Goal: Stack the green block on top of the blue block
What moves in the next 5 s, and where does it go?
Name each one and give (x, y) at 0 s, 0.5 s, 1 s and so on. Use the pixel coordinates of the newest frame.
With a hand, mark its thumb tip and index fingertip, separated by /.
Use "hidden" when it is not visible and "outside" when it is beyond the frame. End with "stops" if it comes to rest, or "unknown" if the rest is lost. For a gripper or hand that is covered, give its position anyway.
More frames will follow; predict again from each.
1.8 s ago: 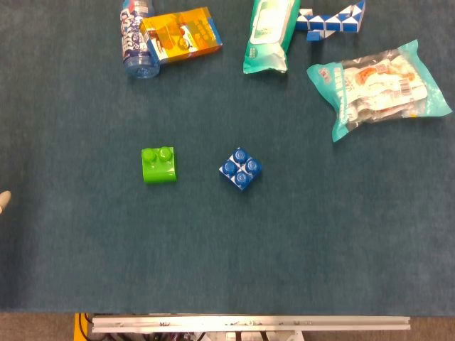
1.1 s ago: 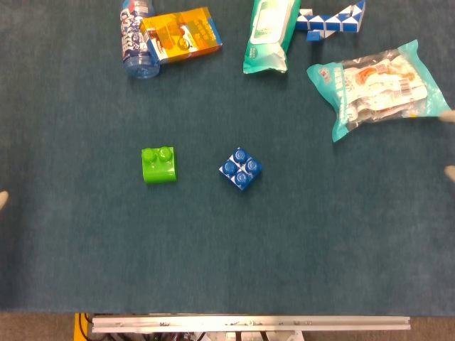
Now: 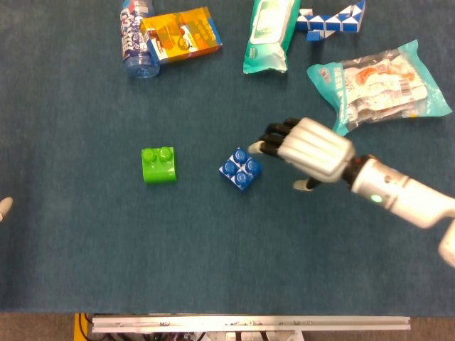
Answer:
blue block: (240, 169) (240, 169) (240, 169) (232, 164) (214, 151) (206, 145) stops
right robot hand: (295, 185)/(250, 150) (276, 180)/(230, 147) (263, 180)/(216, 150) (248, 176)/(208, 150) (228, 164)/(195, 137) (218, 156)/(178, 127) (217, 169)/(172, 139) (223, 196)/(174, 171) (219, 215)/(168, 189) (208, 219)/(159, 192) (184, 218)/(135, 191)

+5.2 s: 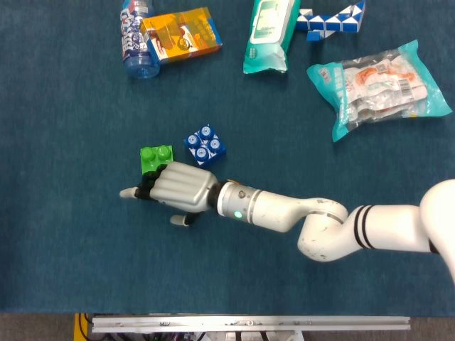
green block: (157, 163) (157, 163) (157, 163) (152, 163) (140, 162) (135, 161) stops
left robot hand: outside outside outside outside outside (7, 204)/(5, 130) (35, 197)/(35, 123) (56, 194)/(67, 121) (50, 195)/(58, 121) (46, 196)/(53, 122) (46, 198)/(54, 123)
right robot hand: (172, 220)/(122, 193) (191, 215)/(139, 189) (203, 212)/(154, 185) (199, 211)/(151, 183) (180, 210)/(133, 181) (192, 199)/(141, 168) (254, 160)/(203, 122) (296, 144)/(250, 100) (263, 154)/(213, 109) (237, 158)/(185, 112) (229, 159)/(178, 114)

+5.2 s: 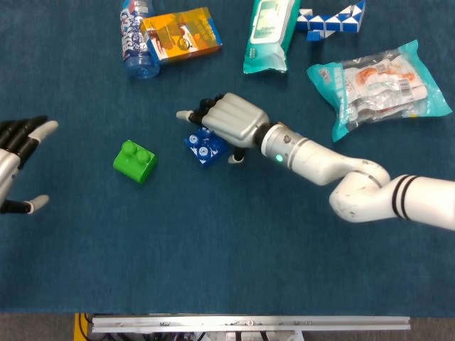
left robot hand: (47, 198)/(56, 124) (75, 199)/(99, 131) (101, 187)/(135, 128) (107, 175)/(146, 125) (96, 174)/(128, 129) (92, 176)/(121, 131) (111, 175)/(141, 128) (116, 178)/(142, 135) (122, 181)/(144, 140) (127, 181)/(147, 143) (131, 181)/(147, 145)
right robot hand: (230, 159)/(178, 114) (264, 124)/(210, 68) (336, 102)/(288, 31) (367, 103)/(323, 27) (384, 105)/(345, 29) (391, 108)/(352, 31) (398, 110)/(361, 31) (404, 111)/(368, 32) (407, 110)/(372, 32) (411, 109)/(377, 30) (415, 106)/(383, 26)

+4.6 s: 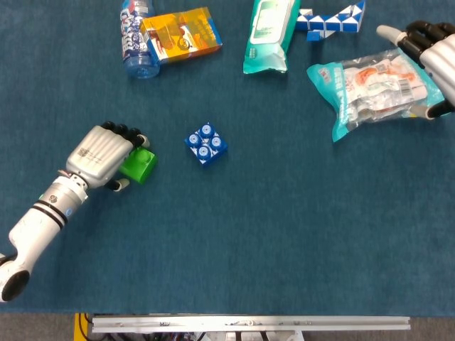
green block: (135, 161) (137, 163) (146, 163) (169, 154) (193, 147) (204, 146) (209, 144) (210, 141) (207, 138) stops
left robot hand: (128, 181)/(147, 143) (132, 180)/(146, 146) (138, 179)/(156, 143) (158, 170)/(181, 136) (181, 161)/(208, 129) (191, 158)/(222, 131) (195, 155)/(227, 130) (196, 152)/(228, 128) (193, 149)/(225, 125) stops
right robot hand: (412, 109)/(379, 30) (416, 105)/(384, 25) (418, 108)/(385, 28) (430, 106)/(400, 24) (444, 104)/(418, 18) (454, 103)/(437, 15) (454, 100)/(445, 11) (454, 99)/(449, 9) (454, 98)/(451, 7) (454, 97)/(451, 7) outside

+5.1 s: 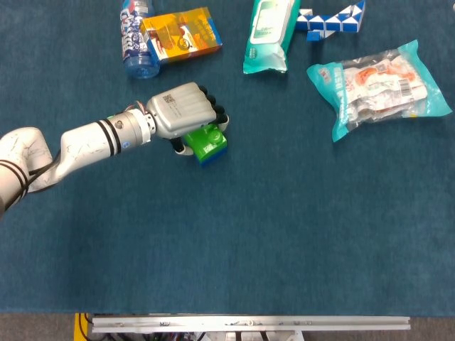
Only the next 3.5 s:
left robot hand: (192, 151)/(223, 127) (193, 151)/(223, 128) (191, 152)/(223, 125) (187, 146)/(231, 108) (155, 123)/(192, 64) (61, 114)/(62, 38) outside outside

